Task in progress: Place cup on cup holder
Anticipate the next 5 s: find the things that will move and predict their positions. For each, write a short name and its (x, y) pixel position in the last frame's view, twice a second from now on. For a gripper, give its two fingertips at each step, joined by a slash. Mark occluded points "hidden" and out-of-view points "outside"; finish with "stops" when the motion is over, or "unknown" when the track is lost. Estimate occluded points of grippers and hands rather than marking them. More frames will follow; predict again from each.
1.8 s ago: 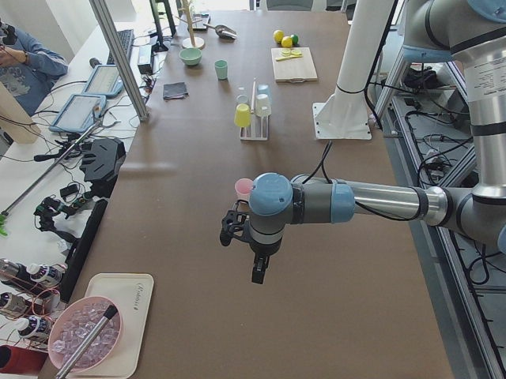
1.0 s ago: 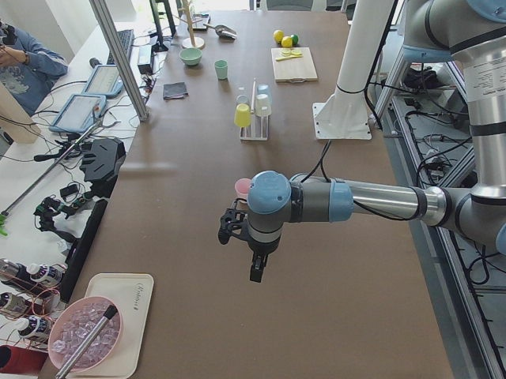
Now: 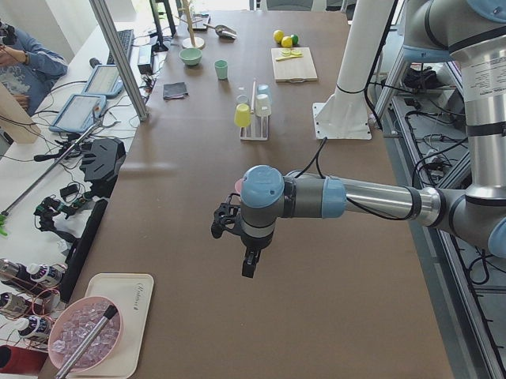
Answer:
robot's left gripper: (249, 272)/(258, 244) (237, 264)/(248, 236) (222, 248)/(235, 223) (207, 235)/(223, 212) (198, 224)/(216, 202) (191, 209)/(210, 190) (190, 188)/(208, 171) (191, 181)/(209, 166) (190, 180)/(208, 165) (190, 179)/(208, 164) (188, 173)/(206, 158)
robot's right gripper: (258, 7)/(257, 0) (258, 7)/(257, 0) (258, 7)/(257, 0) (258, 7)/(257, 0) (258, 7)/(257, 0) (258, 8)/(257, 1) (253, 13)/(250, 6) (249, 31)/(245, 25) (239, 46)/(235, 39) (219, 54)/(216, 46) (210, 62)/(207, 53)

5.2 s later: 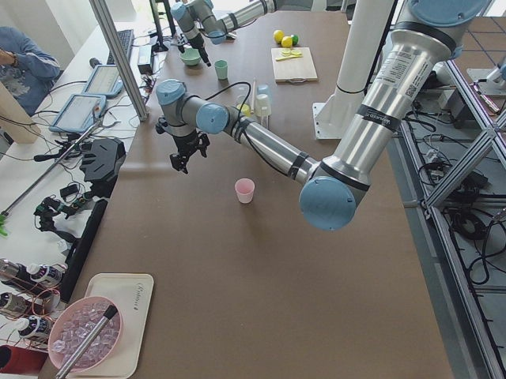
pink cup: (245, 190) (245, 190) (245, 190) (245, 190) (245, 190) (245, 190) (245, 190) (245, 190) (246, 187) (247, 177) (248, 168)
green cup: (221, 69) (221, 69) (221, 69) (221, 69) (221, 69) (221, 69) (219, 66) (216, 59) (213, 56) (210, 57) (208, 58)
robot's left gripper: (187, 173)/(204, 158) (194, 176)/(208, 159) (216, 181)/(227, 164) (237, 173)/(247, 158) (240, 177)/(255, 163) (234, 185)/(250, 172) (234, 190)/(250, 177) (236, 196)/(251, 184) (240, 200)/(253, 190) (237, 198)/(249, 188) (238, 179)/(249, 169)
robot's right gripper: (210, 66)/(207, 57) (214, 75)/(210, 66) (216, 77)/(212, 68) (219, 80)/(215, 72) (221, 80)/(216, 72) (223, 79)/(218, 70) (225, 76)/(219, 67) (224, 71)/(219, 65) (213, 55)/(208, 50) (209, 53)/(203, 50) (209, 60)/(201, 56)

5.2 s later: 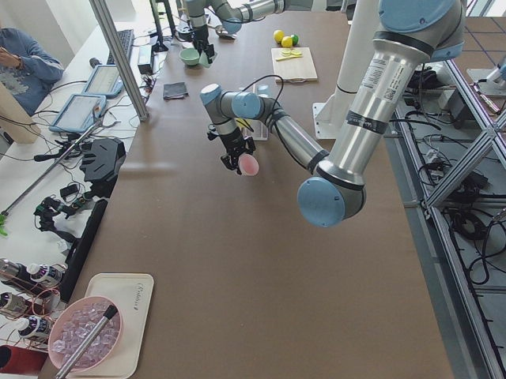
pink cup: (248, 165) (252, 152) (252, 134) (252, 113) (262, 104) (265, 99) (263, 96) (262, 94) (258, 94) (259, 97) (259, 100)
green cup: (207, 58) (207, 61) (214, 62) (225, 62) (232, 73) (236, 78) (238, 80) (240, 82) (240, 82) (242, 86) (243, 90)
robot's left gripper: (240, 174)/(252, 164) (241, 156)/(253, 147) (241, 142)/(254, 133) (246, 121)/(258, 112) (256, 110)/(267, 101) (264, 103)/(274, 95) (263, 99)/(273, 91) (257, 101)/(265, 93) (252, 101)/(260, 93) (252, 103)/(260, 95) (252, 105)/(260, 97)
robot's right gripper: (210, 63)/(202, 59) (209, 69)/(201, 66) (211, 57)/(201, 56) (227, 63)/(216, 62) (235, 71)/(224, 71) (239, 81)/(229, 81) (243, 84)/(233, 85) (242, 81)/(231, 82) stops

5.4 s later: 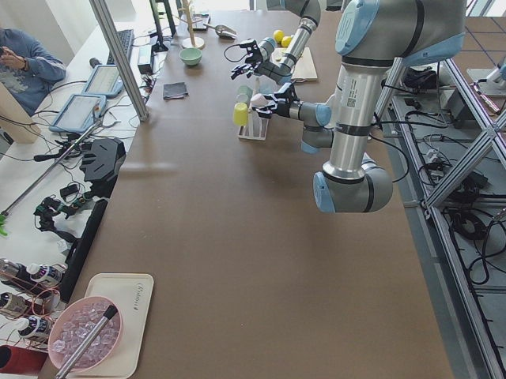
pink cup: (260, 103) hidden hidden hidden (264, 116) stops
robot's left gripper: (252, 108)/(262, 97) (252, 108)/(262, 97) (240, 107)/(253, 97) (210, 144)/(223, 131) (205, 214)/(210, 194) (215, 254)/(217, 228) (227, 272)/(225, 244) (230, 276)/(228, 247) (237, 281)/(234, 252) stops
robot's right gripper: (245, 76)/(230, 77) (228, 64)/(214, 64) (202, 66)/(192, 62) (195, 66)/(188, 61) (215, 48)/(212, 41) (234, 31)/(233, 23) (251, 22)/(250, 15) (259, 13)/(258, 7) (259, 12)/(259, 7) (256, 10)/(257, 5) (251, 9)/(252, 3)

